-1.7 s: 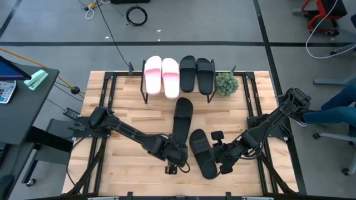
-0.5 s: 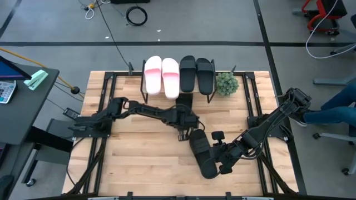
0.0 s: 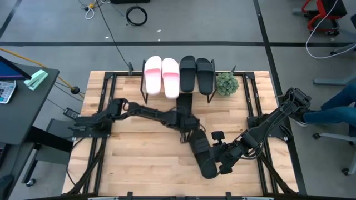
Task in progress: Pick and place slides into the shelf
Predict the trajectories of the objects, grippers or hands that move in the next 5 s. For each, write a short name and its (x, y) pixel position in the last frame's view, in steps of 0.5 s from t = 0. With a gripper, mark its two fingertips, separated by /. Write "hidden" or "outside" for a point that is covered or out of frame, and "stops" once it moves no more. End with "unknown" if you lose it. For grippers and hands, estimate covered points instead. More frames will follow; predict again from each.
black slide sandal: (203, 154) (203, 154) (203, 154) (203, 154) (203, 154) (203, 154) (203, 154) (203, 153) (197, 149) (181, 141) (171, 129)
robot's left gripper: (188, 126)/(188, 127) (176, 126)/(176, 126) (173, 110)/(173, 110) (172, 116)/(172, 116) (176, 111)/(176, 111) (177, 117)/(177, 117) (172, 122)/(172, 122) (169, 136)/(169, 137) (164, 141)/(164, 142) (155, 142)/(155, 143) (154, 143)/(154, 143)
robot's right gripper: (209, 157)/(209, 154) (209, 157)/(209, 154) (209, 157)/(209, 154) (209, 157)/(209, 154) (210, 159)/(210, 155) (212, 162)/(211, 159) (206, 161)/(205, 156) (203, 154)/(202, 149) (198, 145)/(197, 142) (176, 133)/(176, 132) (171, 119)/(171, 119)

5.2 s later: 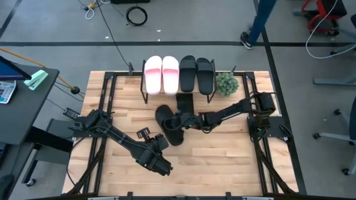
black slide sandal: (169, 125) (163, 118) (163, 116) (163, 116) (163, 116) (163, 114) (161, 106) (160, 97) (159, 94) stops
robot's left gripper: (154, 143)/(154, 143) (154, 143)/(154, 143) (154, 144)/(154, 145) (151, 150)/(151, 150) stops
robot's right gripper: (168, 117)/(168, 117) (161, 111)/(162, 110) (160, 116)/(161, 112) (170, 147)/(170, 147) (166, 138)/(166, 138) (167, 141)/(167, 141) (163, 129)/(163, 129) (159, 115)/(159, 115) (168, 130)/(168, 130) (192, 122)/(192, 122) (198, 108)/(198, 108)

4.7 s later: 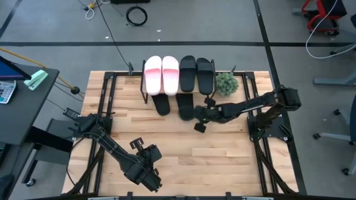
black slide sandal: (185, 98) (183, 97) (181, 96) (179, 94) (177, 94) (173, 95) stops
robot's left gripper: (150, 152)/(150, 153) (150, 152)/(150, 152) (150, 152)/(150, 152) (149, 153)/(149, 154) (149, 154)/(149, 155) (149, 154)/(150, 155) (149, 154)/(149, 154) (155, 133)/(155, 133) (125, 104)/(126, 105) (136, 129)/(137, 131) (142, 122)/(142, 123)
robot's right gripper: (196, 115)/(196, 115) (196, 109)/(196, 109) (187, 108)/(187, 108) (188, 101)/(188, 101) (181, 101)/(181, 101) (181, 104)/(181, 104) (184, 119)/(184, 119) (215, 129)/(215, 128) (228, 129)/(228, 129) (240, 121)/(240, 120) (245, 124)/(245, 123)

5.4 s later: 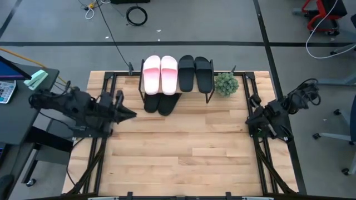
robot's left gripper: (138, 115)/(138, 116) (131, 119)/(131, 120) (128, 118)/(127, 119) (134, 123)/(133, 124) stops
robot's right gripper: (246, 123)/(245, 123) (246, 124)/(245, 123) (239, 127)/(239, 126) (233, 129)/(233, 128) (228, 130)/(228, 130) (228, 130)/(227, 130) (228, 135)/(228, 134) stops

